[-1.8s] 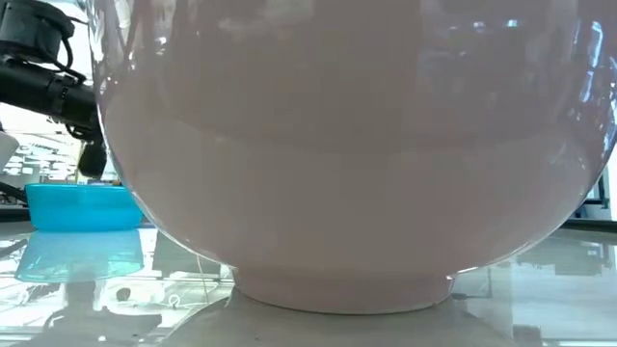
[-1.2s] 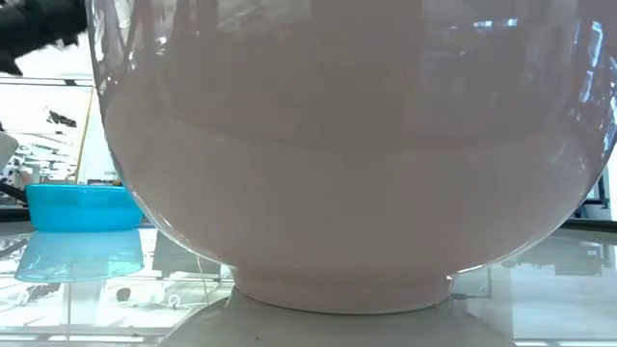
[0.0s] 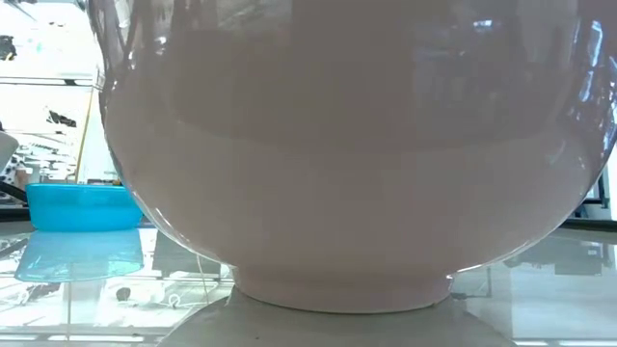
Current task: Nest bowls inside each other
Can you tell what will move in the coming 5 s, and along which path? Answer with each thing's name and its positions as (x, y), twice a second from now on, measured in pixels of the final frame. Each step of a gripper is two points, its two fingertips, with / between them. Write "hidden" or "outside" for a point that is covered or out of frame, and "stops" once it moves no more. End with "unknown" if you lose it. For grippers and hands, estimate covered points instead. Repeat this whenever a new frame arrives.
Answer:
pink bowl: (357, 125) (357, 125) (357, 125) (357, 125) (351, 123) (346, 124) (342, 137) (337, 150) (334, 161) stops
robot's right gripper: (385, 162)/(360, 170) (372, 208)/(358, 214) (334, 117)/(334, 122) outside outside outside (270, 79)/(282, 97) (229, 208)/(253, 213) (224, 126)/(270, 148) outside outside

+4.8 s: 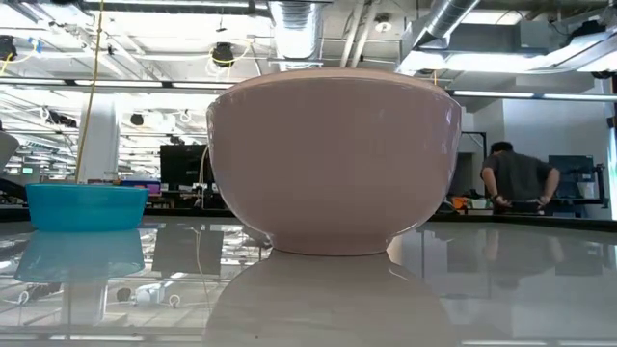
grey bowl: (4, 152) (4, 152) (4, 152) (8, 159) (24, 157) (33, 180) (36, 184) (37, 184) (85, 88) (204, 9) (314, 30)
robot's left gripper: outside outside outside (2, 186)/outside (28, 182)/outside (107, 159)/(89, 156) (105, 162)/(87, 156) (67, 198)/(48, 193) (92, 162)/(92, 162) outside (288, 82)/(288, 82)

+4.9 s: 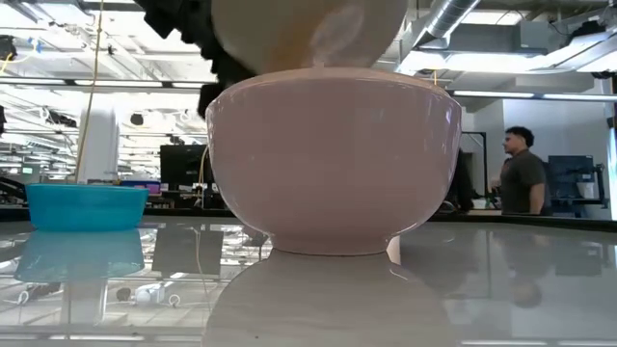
grey bowl: (308, 24) (335, 56) (339, 94) hidden (333, 150) stops
robot's left gripper: (289, 76)/(289, 76) (307, 118)/(307, 118) (305, 132)/(308, 127) (317, 115)/(330, 88) (299, 76)/(309, 58) (236, 57)/(244, 39) (194, 36)/(195, 10) (153, 52)/(153, 31) (150, 63)/(153, 43) (153, 63)/(159, 43) (168, 68)/(176, 49)
robot's right gripper: outside outside/(540, 2) outside outside outside outside/(419, 12) (309, 16)/(315, 45) (292, 91)/(298, 115) (313, 152)/(318, 161) (316, 196)/(318, 198) (318, 219)/(319, 219)

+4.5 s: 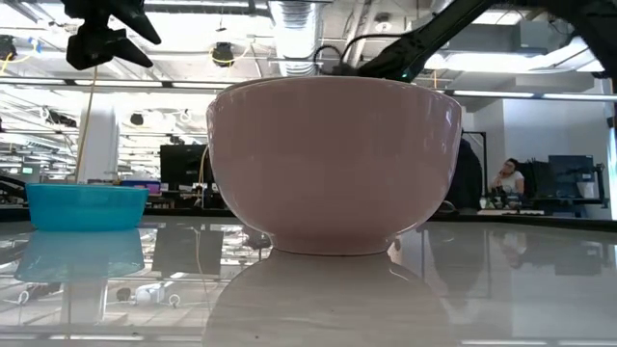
orange-brown bowl: hidden hidden hidden (329, 79) hidden hidden (318, 40) (342, 92) (335, 117) (335, 110) (335, 110)
robot's left gripper: (153, 63)/(159, 43) (168, 68)/(176, 49) (175, 59)/(180, 41) (146, 40)/(148, 20) (133, 37)/(132, 16) (132, 38)/(131, 17) (128, 35)/(125, 14) (123, 35)/(118, 13) (122, 34)/(117, 11) (114, 35)/(107, 11) (78, 97)/(66, 70)
robot's right gripper: (316, 196)/(318, 198) (318, 219)/(319, 219) (318, 167)/(319, 170) (317, 63)/(317, 69) outside outside (259, 47)/(266, 57) (288, 126)/(294, 131) (259, 120)/(270, 129) (239, 81)/(281, 122) outside/(309, 17)

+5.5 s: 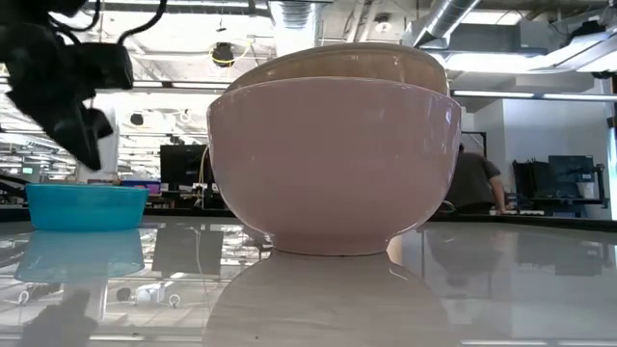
blue plastic bowl: (87, 206) (96, 207) (188, 58) (284, 49) (344, 77) hidden hidden hidden hidden hidden hidden
robot's left gripper: (97, 165)/(87, 154) (84, 227)/(76, 225) outside (300, 22)/(300, 22) (374, 108)/(374, 108) (358, 97)/(362, 76) (364, 29)/outside outside outside (156, 19)/outside (153, 40)/(150, 19)
robot's right gripper: outside outside outside outside outside outside outside outside outside (519, 14)/(521, 39) (533, 69)/(534, 92)

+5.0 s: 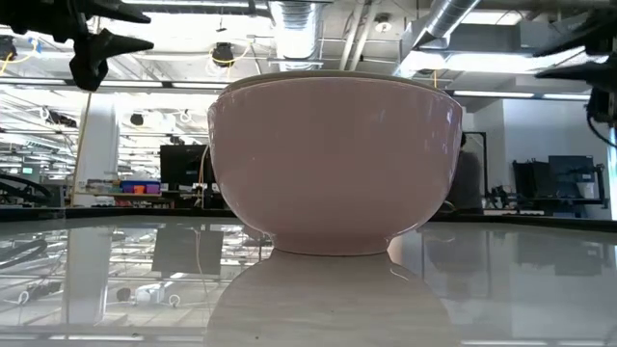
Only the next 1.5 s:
robot's left gripper: (153, 40)/(150, 19) (146, 74)/(146, 55) (155, 121)/(156, 102) (155, 123)/(154, 109)
robot's right gripper: (533, 69)/(534, 92) (546, 100)/(544, 123) (537, 97)/(535, 119) (536, 117)/(533, 133)

